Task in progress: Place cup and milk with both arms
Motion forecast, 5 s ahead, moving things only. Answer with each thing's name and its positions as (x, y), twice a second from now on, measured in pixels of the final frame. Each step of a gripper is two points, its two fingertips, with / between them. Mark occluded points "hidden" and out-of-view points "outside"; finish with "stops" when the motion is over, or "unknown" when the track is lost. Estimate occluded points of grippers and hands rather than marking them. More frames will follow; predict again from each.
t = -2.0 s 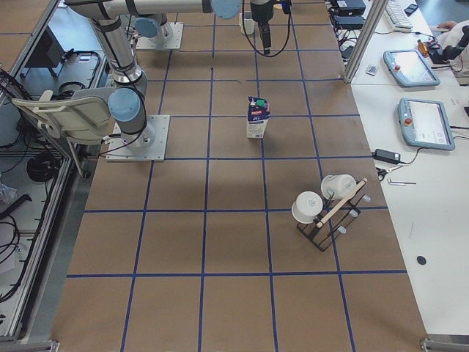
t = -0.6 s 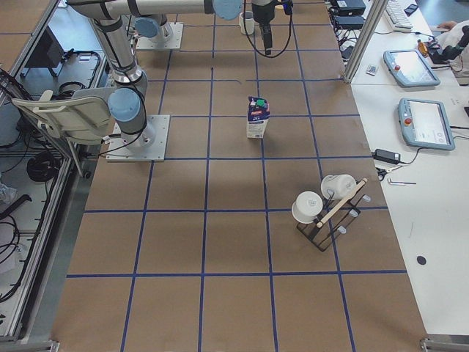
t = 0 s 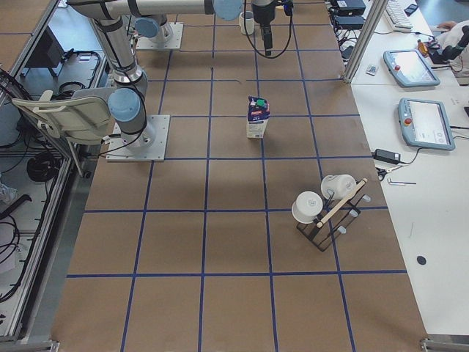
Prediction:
white mug: (247, 23) (247, 23) (247, 23) (247, 23) (248, 23) (248, 22) (251, 35) (251, 55) (252, 67) stops
robot's left gripper: outside outside outside (247, 12)/(245, 20) (245, 24)/(243, 28) (247, 25)/(246, 25) (253, 35)/(253, 36) (255, 59)/(256, 60) (256, 58)/(259, 60) (256, 15)/(259, 23) outside
robot's right gripper: (266, 42)/(269, 56) (266, 42)/(269, 56) (266, 42)/(269, 56) (266, 42)/(269, 56) (266, 42)/(269, 56) (266, 42)/(269, 56) (266, 42)/(269, 56) (266, 42)/(269, 56) (266, 44)/(269, 57) (275, 68)/(277, 83) (270, 98)/(271, 114)

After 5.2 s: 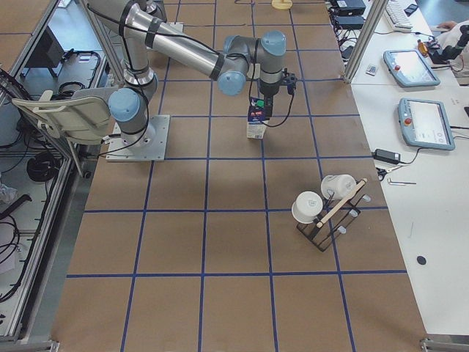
blue and white milk carton: (257, 117) (257, 117) (257, 116) (261, 100) (264, 85) (260, 75) stops
robot's right gripper: (267, 104)/(267, 119) (262, 99)/(263, 114) (258, 103)/(259, 114) (264, 99)/(264, 103) (265, 71)/(266, 76) (259, 60)/(261, 64) (259, 61)/(261, 65) (260, 61)/(261, 65) (259, 62)/(260, 66) (258, 60)/(259, 66) (262, 50)/(264, 64)

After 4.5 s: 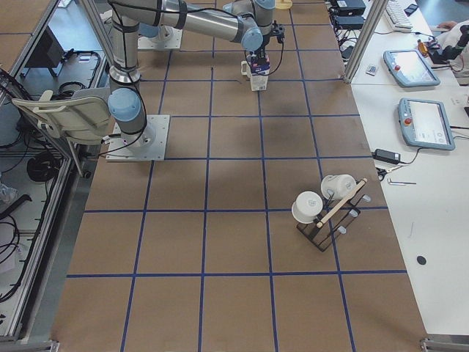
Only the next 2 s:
robot's right gripper: (258, 60)/(259, 66) (261, 51)/(264, 64) (279, 46)/(283, 59) (278, 45)/(282, 59) (271, 45)/(275, 59)

